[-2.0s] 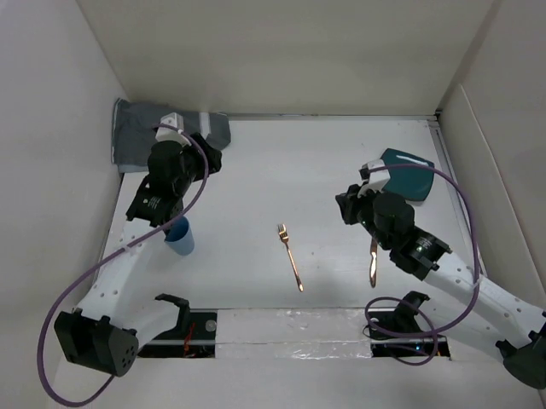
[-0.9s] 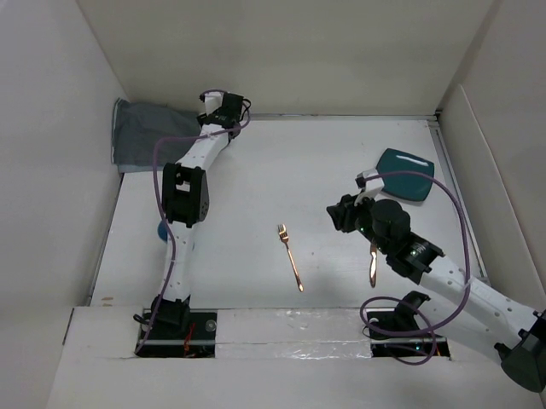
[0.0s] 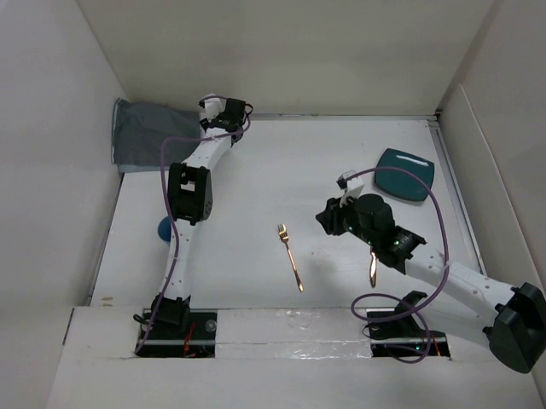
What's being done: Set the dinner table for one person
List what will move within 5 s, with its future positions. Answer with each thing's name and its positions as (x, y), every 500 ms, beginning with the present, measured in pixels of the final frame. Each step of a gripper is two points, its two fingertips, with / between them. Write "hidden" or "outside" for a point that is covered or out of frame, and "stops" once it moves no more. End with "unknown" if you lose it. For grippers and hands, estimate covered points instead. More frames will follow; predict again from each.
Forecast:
grey striped cloth placemat: (167, 136) (167, 136) (167, 136) (175, 139) (214, 155) (247, 166) (254, 170) (254, 170) (260, 131) (295, 141) (288, 113)
robot's left gripper: (211, 139)/(219, 134) (211, 139)/(218, 135) (210, 144)/(219, 139) (216, 145)/(217, 145) (253, 104)/(255, 103) (208, 76)/(210, 76) (219, 90)/(221, 89) (220, 86)/(222, 86) (174, 55)/(176, 54) (177, 67)/(179, 66) (188, 44)/(190, 43)
robot's right gripper: (316, 215)/(323, 212) (317, 216)/(323, 213) (319, 214)/(325, 211) (320, 214)/(326, 211) (321, 205)/(321, 205) (301, 201)/(316, 196) (285, 224)/(297, 219) (292, 216)/(292, 216) (351, 101)/(351, 101) (399, 90)/(399, 90) (378, 36)/(378, 36)

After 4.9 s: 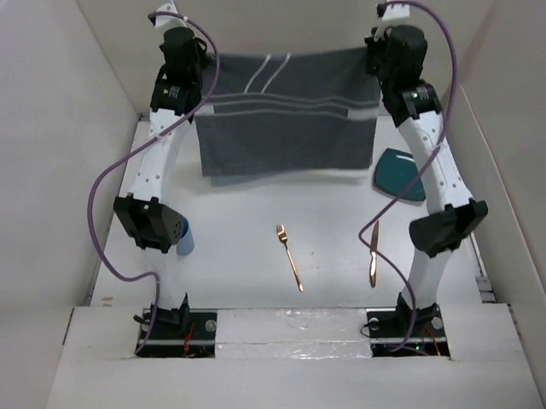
grey striped cloth placemat: (288, 115) (283, 103) (282, 159) (282, 168) (281, 170) (281, 170) (281, 170) (282, 173) stops
robot's left gripper: (192, 46)/(194, 45) (195, 109)/(196, 108) (206, 188)/(207, 187) (203, 196)/(204, 194) (200, 199)/(206, 194) (205, 166)/(211, 163) (200, 170)/(210, 169) (197, 172)/(207, 172) (193, 172)/(203, 171) (192, 172)/(201, 171) (199, 173)/(202, 173)
robot's right gripper: (376, 47)/(376, 47) (368, 113)/(368, 113) (358, 176)/(359, 176) (365, 190)/(372, 190) (359, 194)/(359, 194) (304, 231)/(312, 228) (246, 209)/(253, 204) (247, 219)/(250, 217) (246, 226)/(253, 219) (236, 214)/(236, 214) (351, 172)/(351, 172)

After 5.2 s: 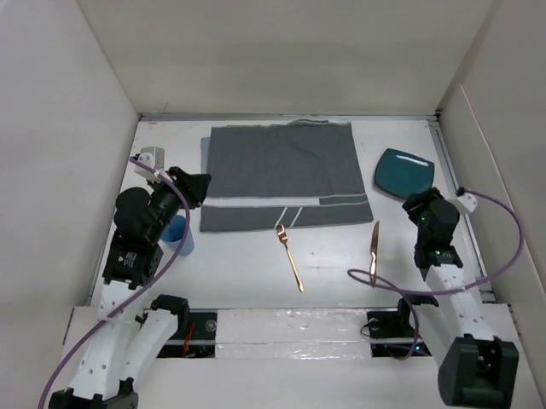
teal square plate: (404, 175) (404, 175) (404, 174) (404, 173) (403, 168) (394, 166) (341, 147) (286, 173) (282, 171) stops
robot's right gripper: (411, 194)/(422, 205) (419, 202)/(423, 215) (420, 194)/(421, 202) (422, 188)/(423, 195) (424, 184)/(424, 184) (427, 177)/(427, 177) (364, 160)/(364, 160) (315, 175)/(315, 175) (308, 179)/(308, 179) (308, 178)/(310, 184) (312, 194)/(312, 195)

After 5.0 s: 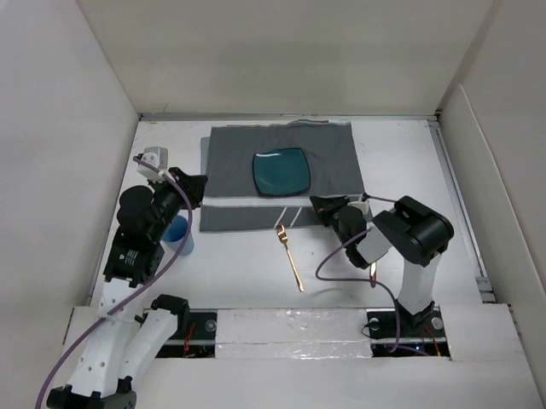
blue cup: (177, 234) (177, 234) (177, 234) (178, 235) (234, 171) (297, 116) (337, 119) (342, 123) stops
robot's left gripper: (202, 175)/(205, 175) (158, 177)/(160, 176) (111, 195)/(115, 190) (115, 192)/(120, 187) (131, 189)/(143, 181) (185, 178)/(201, 177) (193, 178)/(209, 178) (194, 178)/(211, 178) (196, 178)/(213, 178) (203, 178)/(206, 178) (203, 178)/(204, 178)
robot's right gripper: (311, 196)/(311, 196) (225, 170)/(227, 169) (187, 223)/(195, 212) (183, 224)/(190, 215) (202, 205)/(202, 205) (342, 92)/(342, 92) (354, 109)/(354, 109) (355, 115)/(355, 115) (351, 111)/(360, 112) (331, 139)/(331, 139) (299, 240)/(299, 240)

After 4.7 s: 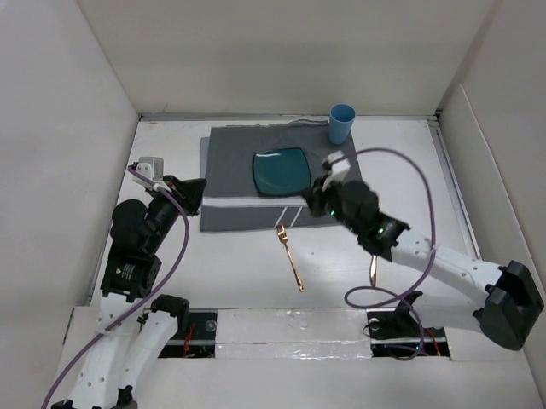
copper fork: (290, 256) (290, 256) (289, 256) (288, 256) (235, 210) (230, 190) (236, 179) (236, 173) stops
robot's right gripper: (302, 189)/(302, 189) (298, 246)/(299, 245) (288, 255)/(290, 254) (285, 255)/(285, 255) (235, 210)/(235, 210) (232, 182)/(232, 182) (238, 175)/(238, 175) (238, 168)/(238, 168) (235, 171)/(240, 171) (260, 143)/(260, 143) (355, 245)/(362, 246)

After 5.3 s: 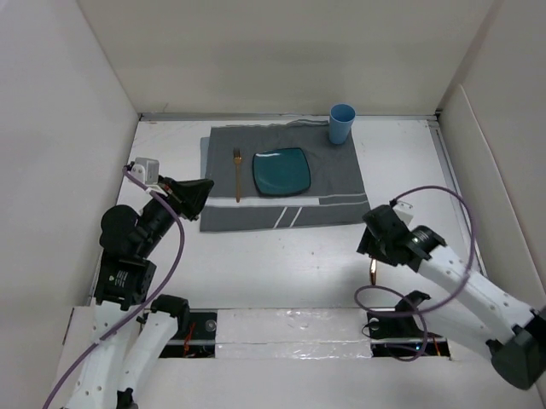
copper knife: (374, 254) (374, 254) (371, 255) (367, 256) (364, 257) (354, 259) (333, 264) (328, 268) stops
robot's left gripper: (209, 179)/(212, 179) (204, 185)/(207, 186) (200, 186)/(203, 187) (197, 186)/(201, 188) stops
robot's right gripper: (362, 249)/(379, 255) (374, 246)/(390, 256) (371, 252)/(382, 257) (363, 256)/(365, 257) (353, 256)/(368, 262) (353, 263)/(360, 266) (329, 276)/(332, 277) (325, 271)/(333, 273) (324, 273)/(326, 273) (327, 276)/(329, 277) (325, 271)/(327, 271)

